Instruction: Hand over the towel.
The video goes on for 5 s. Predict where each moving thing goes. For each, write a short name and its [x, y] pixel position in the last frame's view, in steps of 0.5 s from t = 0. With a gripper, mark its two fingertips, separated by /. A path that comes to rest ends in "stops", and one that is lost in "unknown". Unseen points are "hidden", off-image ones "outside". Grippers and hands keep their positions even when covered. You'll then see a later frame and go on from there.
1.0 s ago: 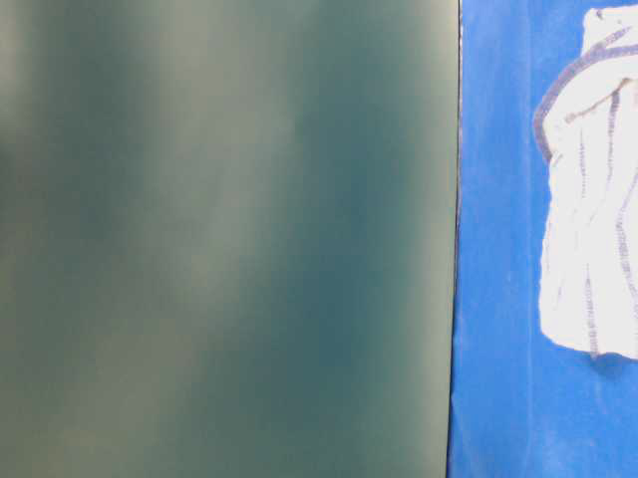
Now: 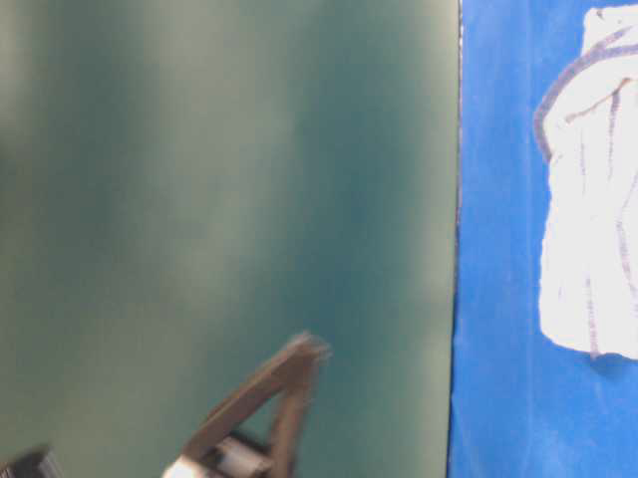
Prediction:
white towel with blue stripes: [601, 194] [601, 193] [601, 191] [468, 281] [322, 326] [244, 336] [244, 353] [244, 370] [244, 377] [244, 381] [231, 350]
left gripper: [307, 339]/[325, 350] [452, 326]/[457, 327] [597, 313]/[589, 305] [381, 304]/[381, 307] [174, 320]/[180, 330] [85, 338]/[93, 348] [85, 338]/[93, 348] [84, 338]/[92, 348] [83, 336]/[92, 347] [82, 334]/[92, 345] [80, 358]/[105, 353]
right gripper: outside outside outside outside outside outside outside [215, 356]/[237, 334] [233, 372]/[247, 351] [255, 390]/[258, 373] [251, 357]/[252, 344]

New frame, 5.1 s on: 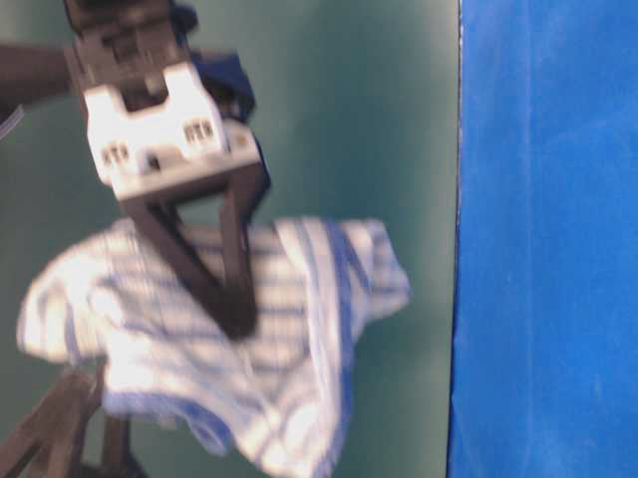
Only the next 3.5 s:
white towel with blue stripes: [224, 334] [282, 263] [341, 194] [461, 209] [578, 224] [583, 229] [593, 234] [593, 234]
left gripper: [80, 370]/[112, 356] [57, 420]/[103, 394] [35, 468]/[95, 431] stops
right gripper: [243, 336]/[245, 323] [303, 264]/[302, 252] [363, 193]/[359, 183] [503, 204]/[501, 195] [636, 214]/[636, 207] [628, 219]/[616, 213] [224, 167]/[236, 161] [98, 103]/[132, 119]

